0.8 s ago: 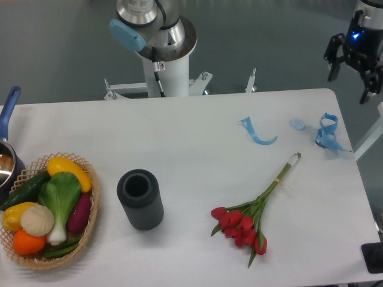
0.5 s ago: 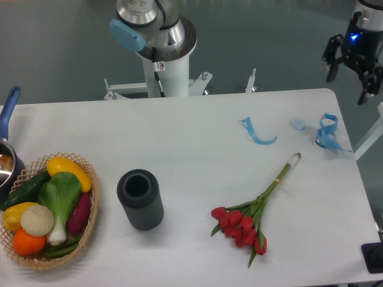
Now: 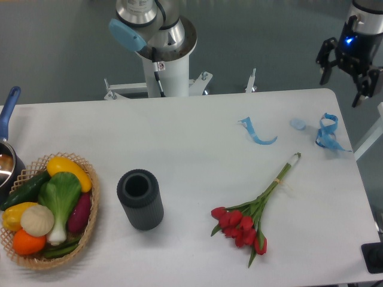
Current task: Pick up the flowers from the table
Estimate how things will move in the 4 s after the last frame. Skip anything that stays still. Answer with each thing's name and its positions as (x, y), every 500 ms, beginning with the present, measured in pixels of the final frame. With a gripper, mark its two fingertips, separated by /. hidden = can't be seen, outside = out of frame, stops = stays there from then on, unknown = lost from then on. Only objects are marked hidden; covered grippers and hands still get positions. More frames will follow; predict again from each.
bunch of red tulips: (255, 209) (255, 209) (255, 209) (255, 209) (255, 209) (255, 209) (255, 209) (258, 208) (264, 207)
gripper: (355, 103)/(325, 82) (330, 123)/(299, 103) (314, 161)/(283, 143) (295, 189)/(266, 171) (285, 199)/(258, 180) (277, 204)/(251, 185) (268, 201)/(255, 191) (267, 198)/(263, 196) (276, 194)/(271, 192)

